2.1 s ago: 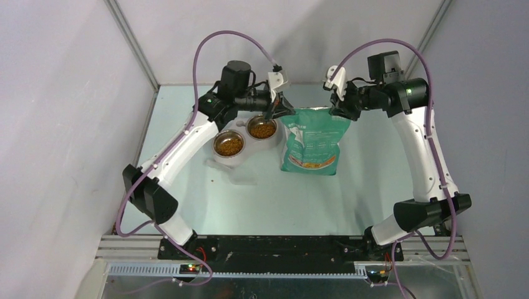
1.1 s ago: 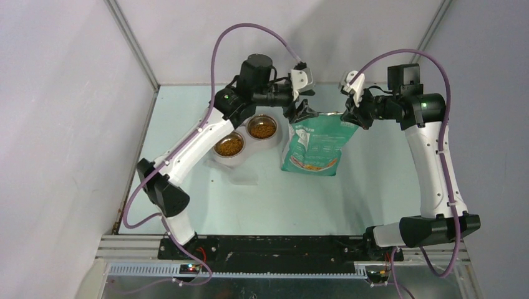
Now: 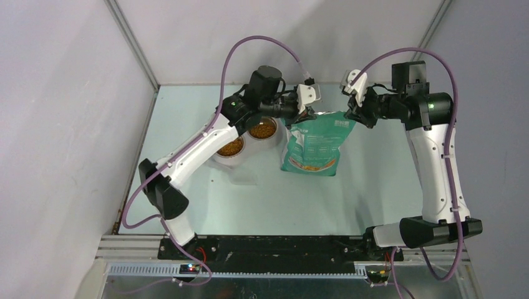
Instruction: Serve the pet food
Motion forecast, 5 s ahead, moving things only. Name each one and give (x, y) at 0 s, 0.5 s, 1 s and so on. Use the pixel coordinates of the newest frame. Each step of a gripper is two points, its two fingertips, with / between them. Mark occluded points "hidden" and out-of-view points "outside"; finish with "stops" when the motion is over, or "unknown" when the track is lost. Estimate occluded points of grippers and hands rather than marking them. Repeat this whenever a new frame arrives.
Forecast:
robot's left gripper: (316, 117)/(316, 117) (313, 115)/(313, 115) (315, 109)/(318, 120) (325, 118)/(325, 118) (320, 115)/(322, 123) (309, 121)/(309, 121) (300, 116)/(302, 124) (294, 121)/(294, 121) (289, 114)/(291, 120) (284, 119)/(284, 119) (283, 112)/(285, 117)
robot's right gripper: (346, 115)/(346, 115) (345, 116)/(345, 115) (345, 116)/(345, 116) (332, 120)/(333, 114) (333, 115)/(333, 115) (326, 117)/(327, 113) (324, 115)/(324, 115) (318, 117)/(319, 109) (309, 113)/(309, 113) (308, 115)/(308, 109) (299, 114)/(299, 114)

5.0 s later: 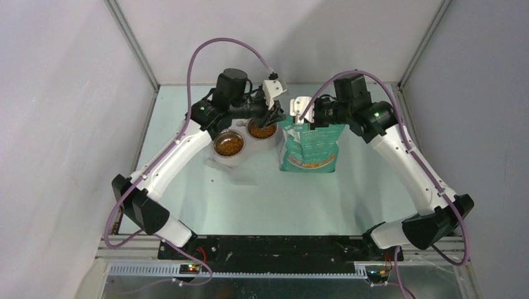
robot's left gripper: (283, 112)/(285, 117) (285, 112)/(286, 116) (287, 113)/(287, 113) (288, 114)/(288, 114) (291, 106)/(294, 113) (294, 111)/(294, 111) (293, 111)/(293, 111) (292, 110)/(292, 110) (291, 110)/(291, 110) (298, 100)/(301, 107) (309, 104)/(309, 104)
robot's right gripper: (299, 114)/(299, 114) (299, 112)/(299, 112) (298, 111)/(299, 108) (291, 110)/(292, 106) (293, 108)/(293, 108) (297, 109)/(297, 107) (313, 110)/(313, 110) (327, 106)/(327, 106) (337, 103)/(337, 103) stops

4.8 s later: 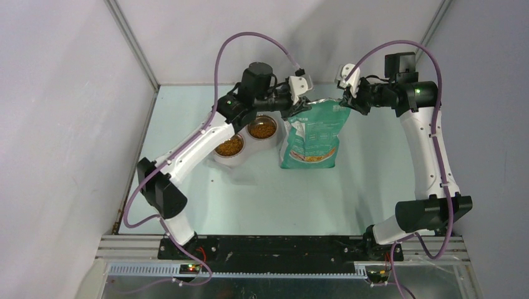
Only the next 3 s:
robot's left gripper: (310, 103)/(311, 106) (295, 107)/(296, 109) (287, 108)/(287, 108) (276, 105)/(279, 114) (257, 105)/(264, 115) (221, 98)/(242, 108) (168, 82)/(197, 83)
robot's right gripper: (341, 103)/(341, 103) (343, 102)/(343, 102) (342, 103)/(342, 103) (348, 103)/(350, 99) (371, 100)/(375, 95) (376, 100)/(394, 90) (394, 91)/(423, 94)

